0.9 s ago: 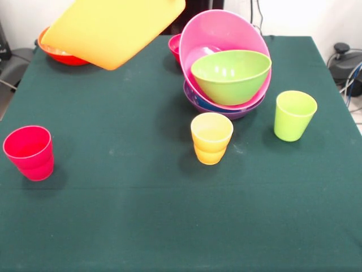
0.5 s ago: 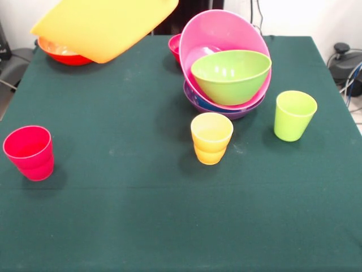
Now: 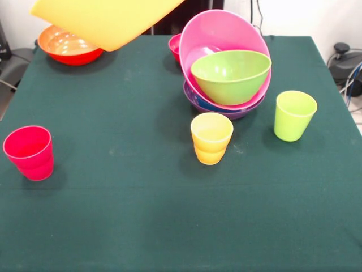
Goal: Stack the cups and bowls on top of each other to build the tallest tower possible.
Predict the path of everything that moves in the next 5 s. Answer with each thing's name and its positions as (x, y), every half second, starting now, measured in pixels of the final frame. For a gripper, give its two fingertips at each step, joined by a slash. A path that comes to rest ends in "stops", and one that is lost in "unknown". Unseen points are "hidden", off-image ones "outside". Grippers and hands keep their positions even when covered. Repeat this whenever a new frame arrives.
large yellow bowl: (113, 0) (155, 7) (195, 16) (208, 17) (203, 12) (202, 7) (203, 8) (206, 18) (201, 25) (196, 23) (198, 20)
gripper: outside outside outside outside outside outside outside outside (269, 9)/(269, 9) (259, 12)/(259, 12) (258, 8)/(258, 8)

